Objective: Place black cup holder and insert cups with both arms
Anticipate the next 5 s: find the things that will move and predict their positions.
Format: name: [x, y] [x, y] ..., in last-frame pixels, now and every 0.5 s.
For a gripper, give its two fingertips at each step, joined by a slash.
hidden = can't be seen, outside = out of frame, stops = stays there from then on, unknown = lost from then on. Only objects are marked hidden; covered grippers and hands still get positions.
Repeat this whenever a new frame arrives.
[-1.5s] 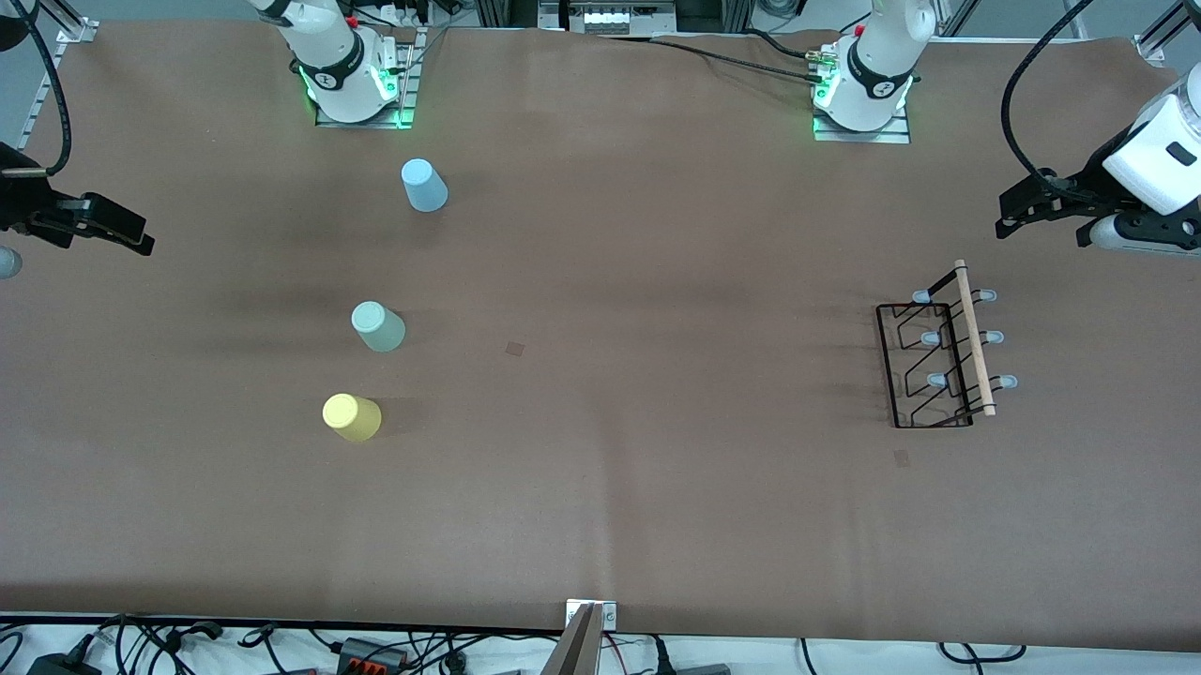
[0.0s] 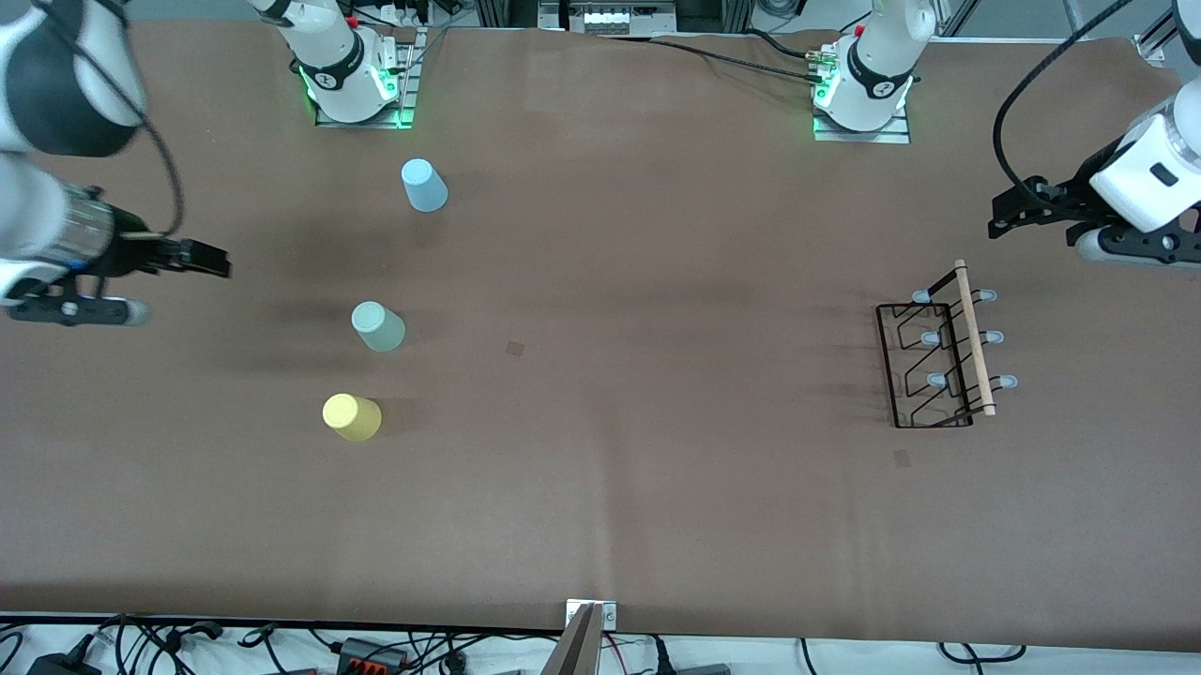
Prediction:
black wire cup holder with wooden handle: [942, 352] [942, 352] [942, 352] [942, 352] [942, 352] [941, 353] [944, 354] [878, 341] [728, 317] [649, 312] [631, 313]
robot's left gripper: [993, 232]/[1065, 239] [983, 237]/[1050, 242] [979, 304]/[1042, 307] [963, 333]/[1018, 334] [952, 344]/[982, 345] [961, 351]/[970, 351] [970, 357]/[979, 357] [903, 346]/[913, 347] [722, 302]/[732, 303] [638, 299]/[648, 298] [624, 303]/[634, 302]
robot's right gripper: [160, 267]/[224, 270] [273, 287]/[329, 288] [310, 303]/[362, 303] [334, 311]/[384, 310] [344, 314]/[393, 312] [345, 315]/[393, 313] [345, 315]/[393, 313] [344, 315]/[393, 313] [345, 316]/[393, 314] [342, 321]/[391, 319] [345, 326]/[393, 324]

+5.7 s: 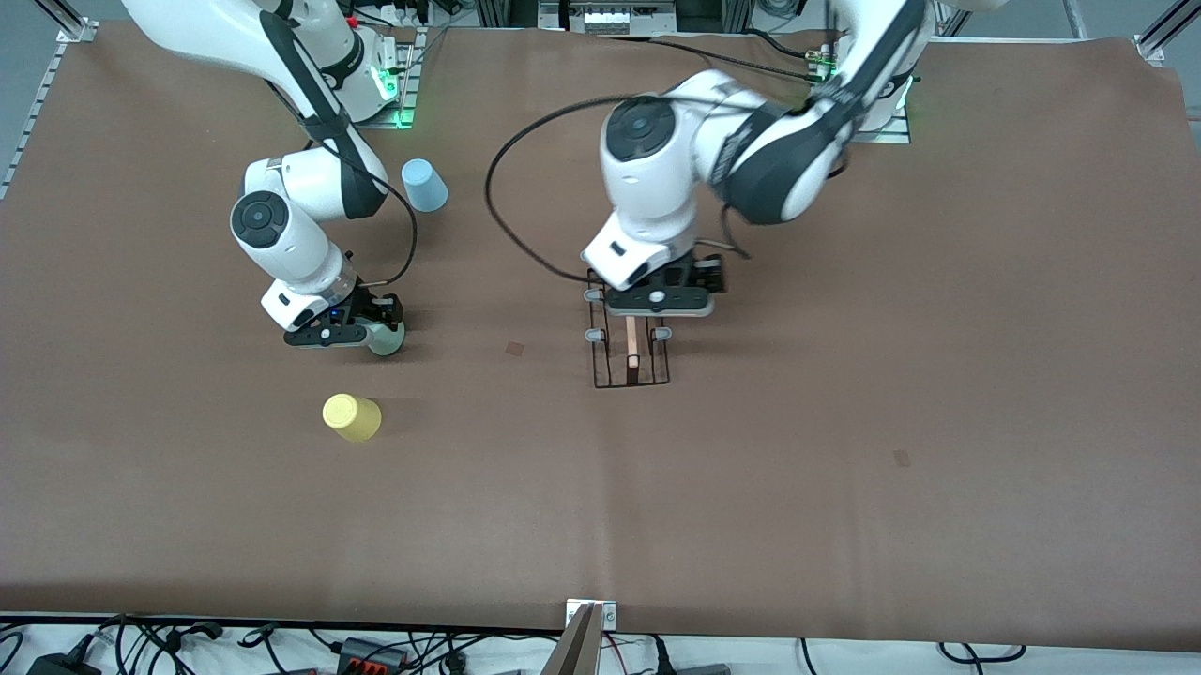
pale green cup: [379, 330] [402, 304] [541, 261] [585, 250] [590, 258] [591, 268] stops
robot's left gripper: [645, 301]/[703, 301] [790, 272]/[862, 276] [955, 257]/[1035, 262] [1015, 246]/[1092, 258] [1034, 234]/[1119, 245] [1025, 238]/[1108, 251] stops
robot's right gripper: [358, 329]/[392, 327] [376, 298]/[415, 298] [535, 242]/[573, 249] [571, 235]/[608, 245] [565, 235]/[610, 248] [495, 282]/[549, 297] [305, 354]/[361, 357] [312, 393]/[364, 394] [312, 409]/[363, 409] [321, 416]/[367, 415] [325, 416]/[362, 413]

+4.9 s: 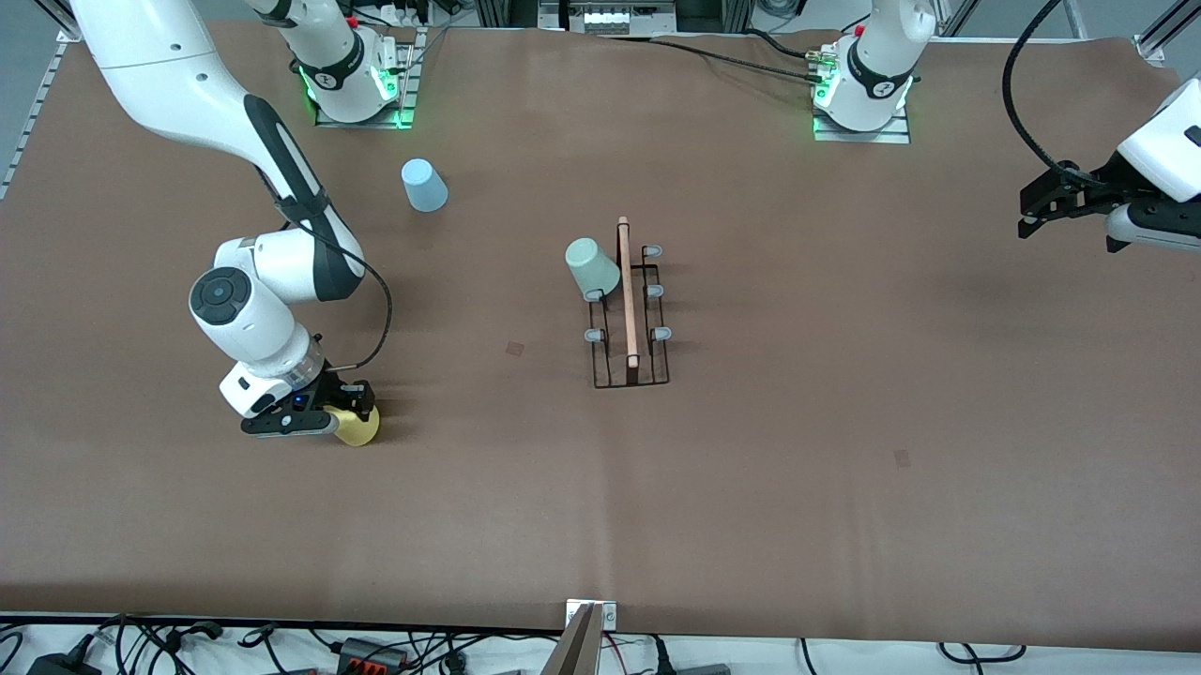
yellow cup: [351, 420] [417, 365] [571, 306] [582, 315] [586, 325] [592, 330] [596, 334] stops
robot's right gripper: [326, 420]/[362, 417] [387, 357]/[426, 364] [555, 292]/[590, 307] [566, 303]/[601, 317] [561, 316]/[596, 330] [572, 321]/[606, 335] [546, 329]/[596, 346] [296, 337]/[362, 351] [12, 259]/[84, 275] [11, 217]/[86, 230] [17, 215]/[92, 225]

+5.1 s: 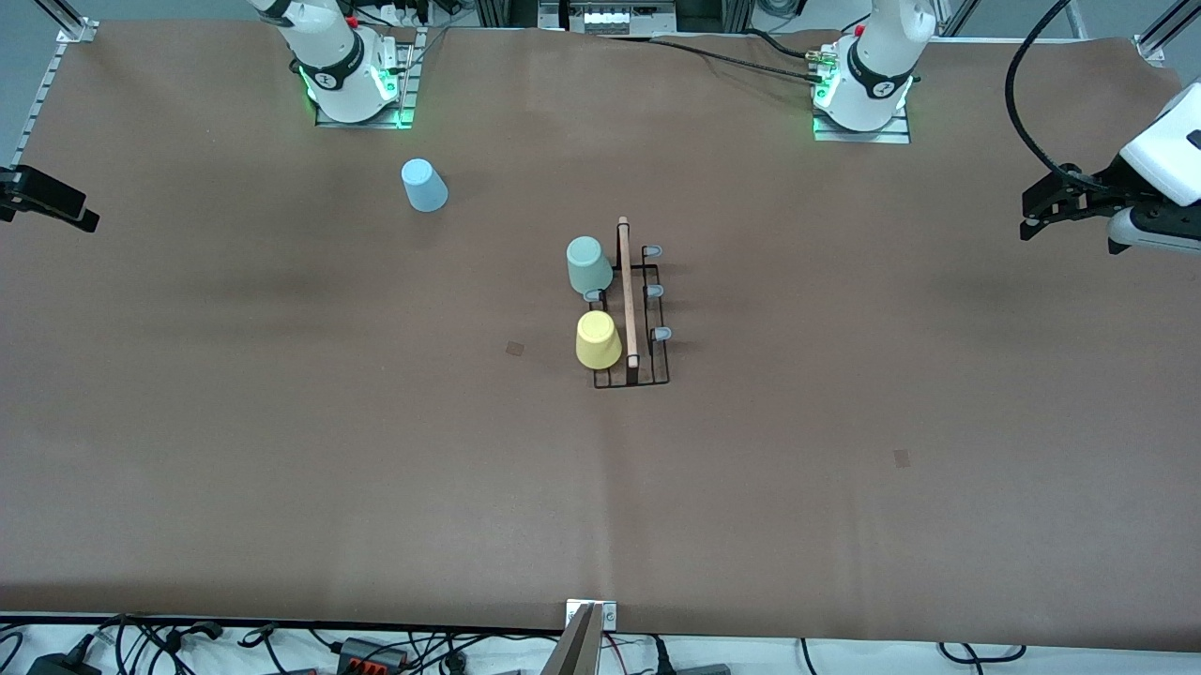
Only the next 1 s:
robot's right gripper: [18, 215]/[93, 225] [40, 224]/[117, 230] [54, 243]/[131, 247]

